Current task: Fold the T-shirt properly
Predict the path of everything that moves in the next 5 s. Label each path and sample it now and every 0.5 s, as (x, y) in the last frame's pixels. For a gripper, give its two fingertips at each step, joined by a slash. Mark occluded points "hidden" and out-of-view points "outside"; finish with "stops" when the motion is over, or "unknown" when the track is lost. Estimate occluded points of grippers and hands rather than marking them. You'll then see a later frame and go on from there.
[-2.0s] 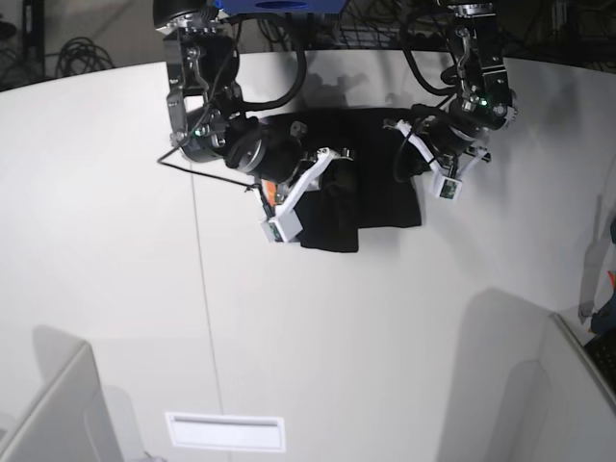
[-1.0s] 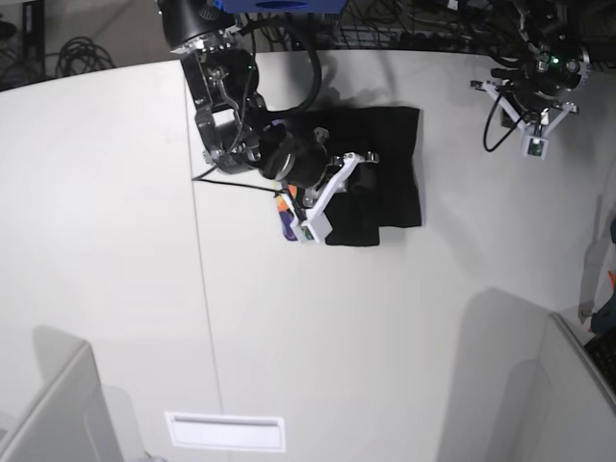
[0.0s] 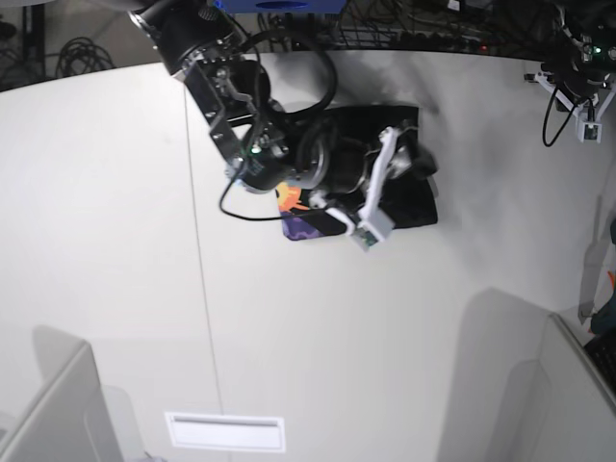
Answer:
robot's left gripper: (558, 108)/(557, 108) (582, 94)/(581, 94) (581, 99)/(581, 99) (582, 110)/(582, 110) (579, 110)/(579, 110) (575, 109)/(575, 109) (542, 133)/(542, 133) (494, 148)/(488, 146) (445, 171)/(407, 164) (435, 171)/(401, 162) (441, 181)/(413, 176)
robot's right gripper: (431, 178)/(399, 197) (332, 176)/(331, 176) (385, 138)/(385, 138) (406, 181)/(406, 181) (350, 160)/(350, 160) (429, 162)/(429, 162) (406, 206)/(405, 206) (422, 196)/(422, 196) (314, 239)/(314, 239) (293, 216)/(293, 216) (303, 217)/(303, 217)

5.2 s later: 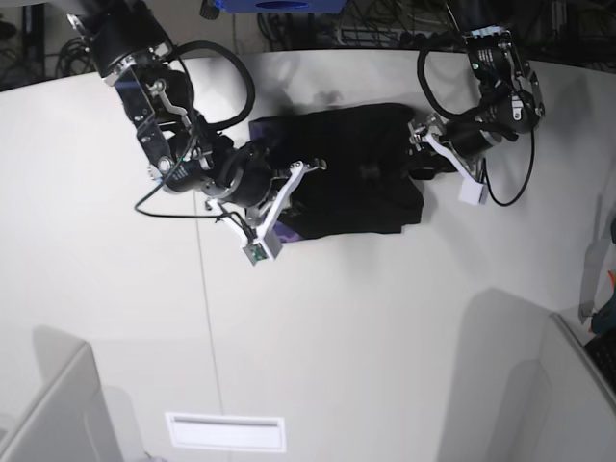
black T-shirt with sun print: (340, 171) (329, 170) (319, 169) (297, 168) (266, 163) (259, 168) (268, 181) (273, 189) (273, 189) (277, 190) (286, 193)
robot's left gripper: (412, 179)/(386, 174) (381, 185)/(360, 185) (345, 196)/(340, 191) (297, 219)/(296, 210) (248, 195)/(249, 187) (248, 196)/(249, 187) (253, 229)/(254, 194) (270, 295)/(260, 244) (475, 266)/(474, 266) (600, 151)/(600, 151) (602, 145)/(602, 145)
robot's right gripper: (303, 215)/(302, 215) (288, 212)/(288, 212) (144, 187)/(144, 187) (113, 169)/(112, 168) (113, 161)/(113, 161) (115, 155)/(115, 155) (115, 155)/(115, 155) (115, 160)/(115, 160) (136, 194)/(136, 194) (193, 168)/(192, 168) (213, 147)/(212, 147)

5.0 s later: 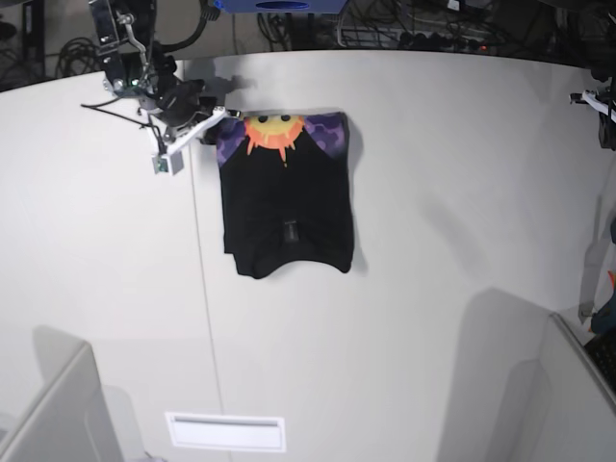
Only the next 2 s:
robot's left gripper: (602, 145)/(602, 145) (569, 107)/(569, 107) (526, 6)/(526, 6) outside outside
robot's right gripper: (213, 147)/(212, 147) (152, 147)/(152, 147) outside outside outside

